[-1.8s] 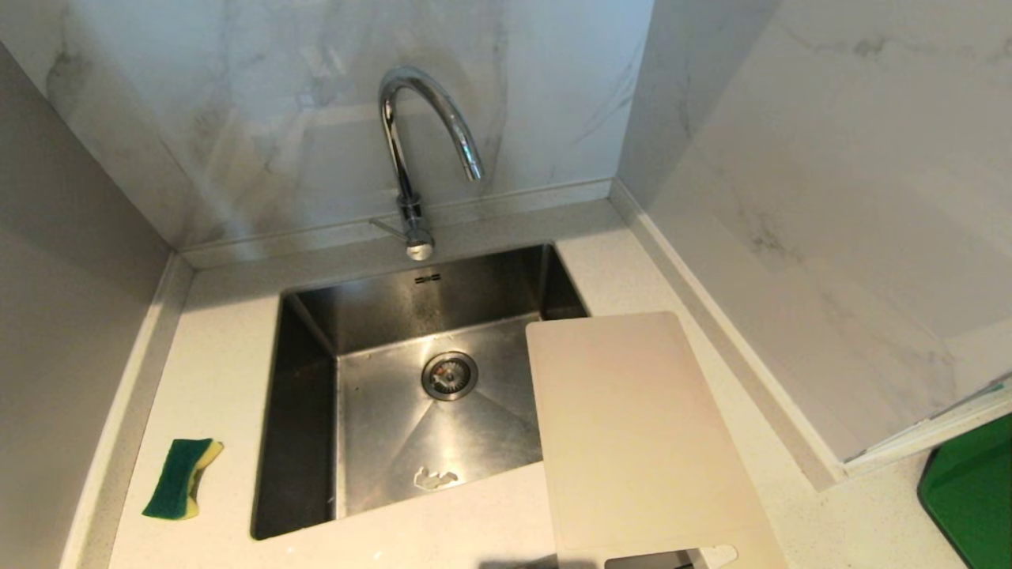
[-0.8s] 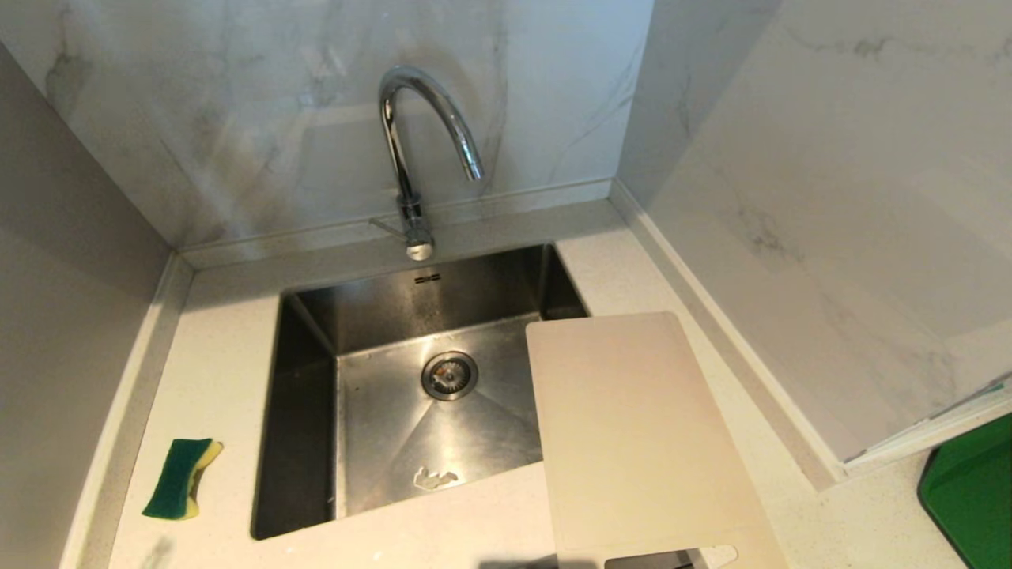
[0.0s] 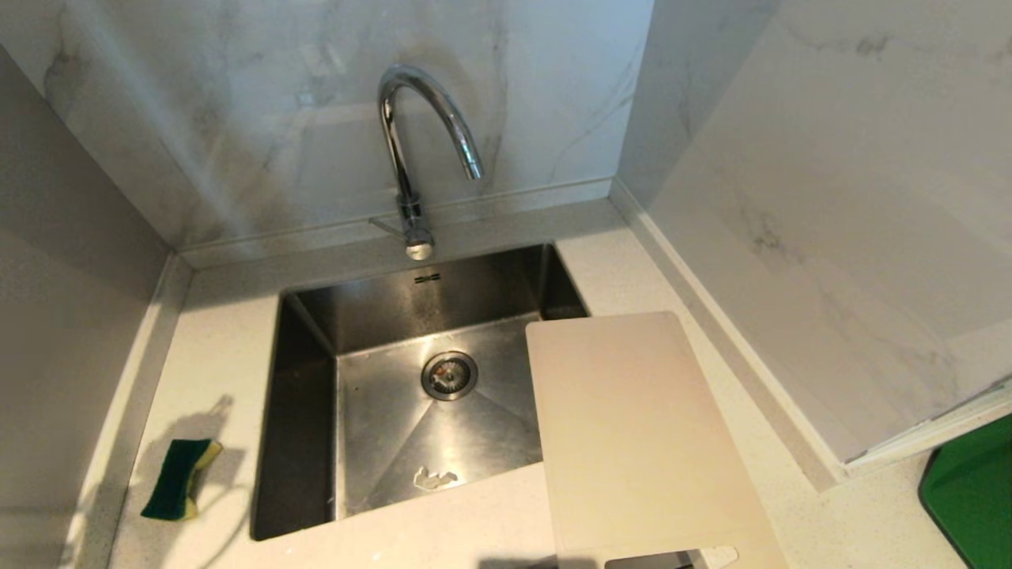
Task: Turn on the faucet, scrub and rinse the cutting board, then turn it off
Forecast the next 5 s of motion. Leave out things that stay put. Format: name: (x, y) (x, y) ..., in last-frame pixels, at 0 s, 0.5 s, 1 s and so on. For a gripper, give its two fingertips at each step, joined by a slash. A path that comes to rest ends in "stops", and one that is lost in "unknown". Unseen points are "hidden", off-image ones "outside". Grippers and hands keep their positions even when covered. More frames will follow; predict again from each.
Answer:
robot's left gripper: outside (55, 189)/(57, 190) (212, 179)/(213, 180) (304, 197)/(306, 197) (340, 192)/(341, 192) (361, 214)/(362, 214) (377, 217)/(379, 217) (373, 225)/(406, 212) (356, 237)/(408, 215) (349, 242)/(409, 215) (345, 251)/(403, 223)

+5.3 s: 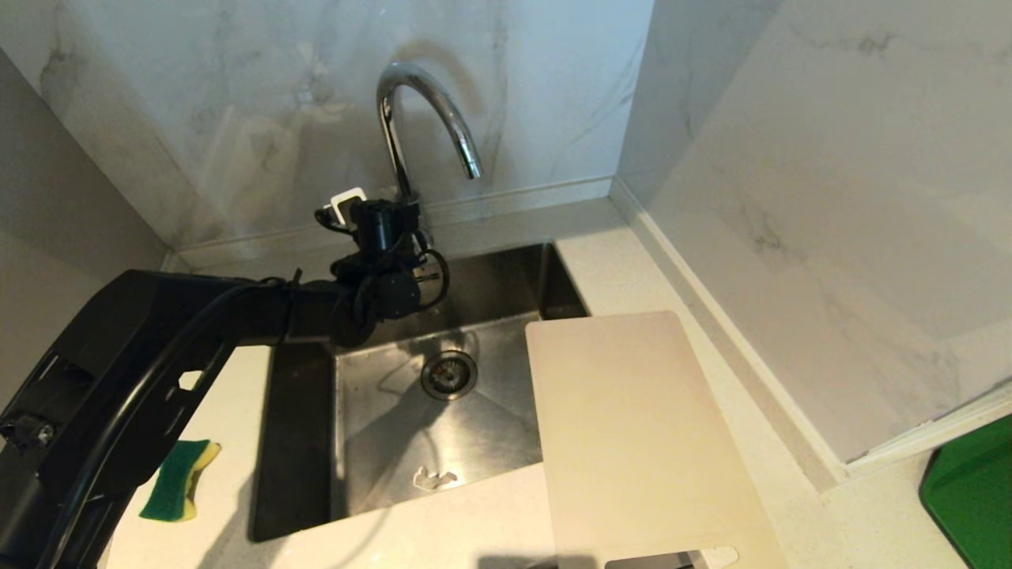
robot's left gripper: (349, 257)/(407, 230) (343, 255)/(401, 228) (334, 249)/(390, 219) (330, 254)/(387, 224) (328, 260)/(385, 233) (327, 265)/(384, 237) (332, 277)/(390, 248) (334, 272)/(392, 242) (321, 215)/(384, 183) (241, 135)/(307, 113) (190, 228)/(193, 228)

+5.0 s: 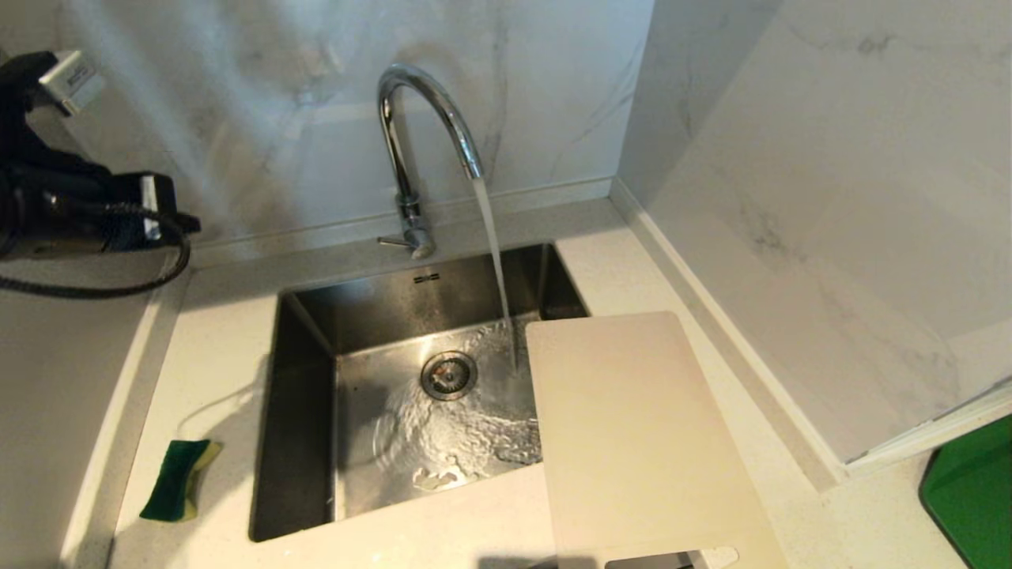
green and yellow sponge: (180, 479) (180, 479) (180, 479) (180, 479) (180, 479) (180, 479) (180, 479) (180, 479) (180, 478) (170, 456) (111, 377)
robot's left gripper: (190, 228)/(193, 228) (111, 469)/(113, 469) (132, 534)/(134, 534) (151, 513)/(162, 511) (124, 508)/(189, 494) (125, 505)/(206, 484) (118, 515)/(206, 487) (125, 509)/(212, 480) (151, 499)/(195, 484) (172, 477)/(174, 476) (117, 392)/(118, 391)

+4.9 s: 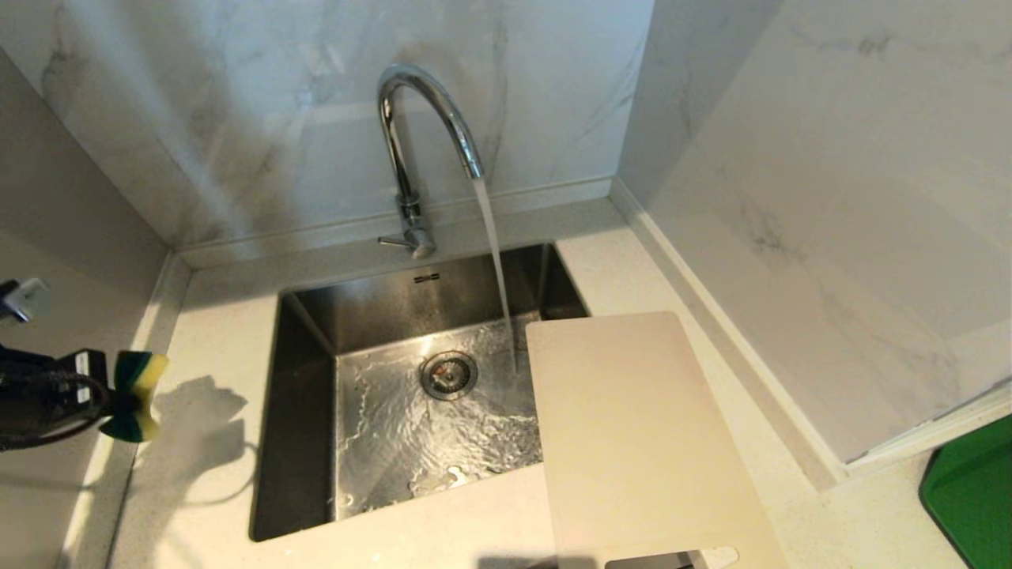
green and yellow sponge: (133, 397) (3, 280) hidden hidden hidden hidden hidden hidden hidden hidden hidden
robot's left gripper: (129, 409)/(131, 409) outside outside outside outside outside outside stops

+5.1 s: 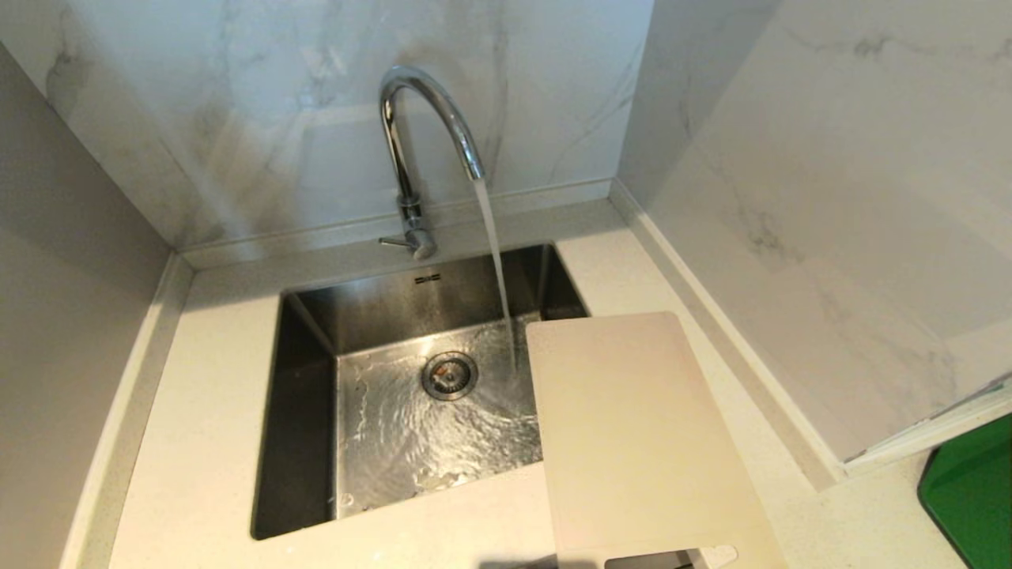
robot's right gripper: outside outside outside (953, 317)/(954, 317) (867, 433)/(868, 432) (830, 497)/(831, 495) outside/(790, 550) outside outside outside outside

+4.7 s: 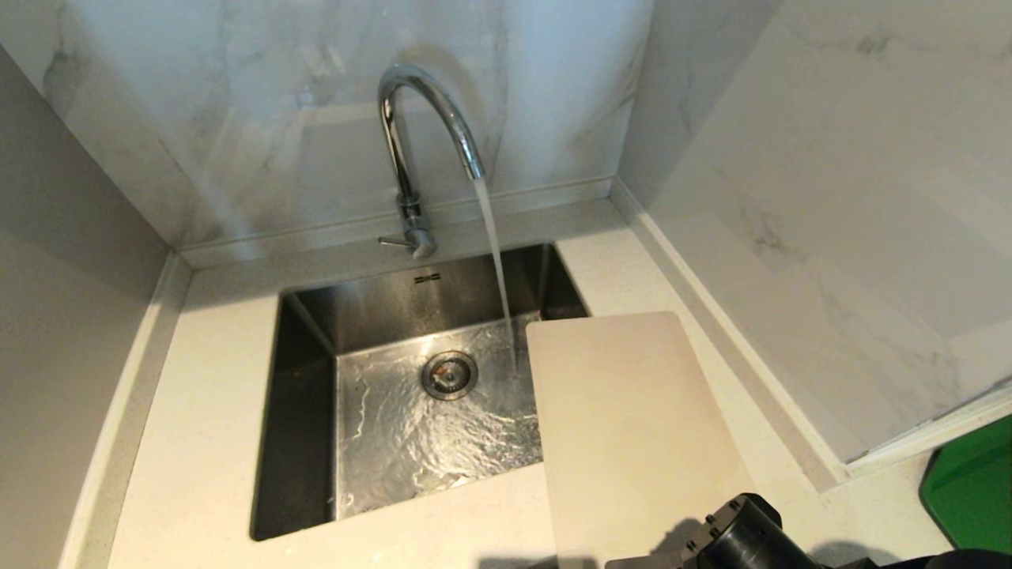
robot's right gripper: outside outside/(677, 564) outside outside/(676, 561) outside outside outside outside outside outside outside

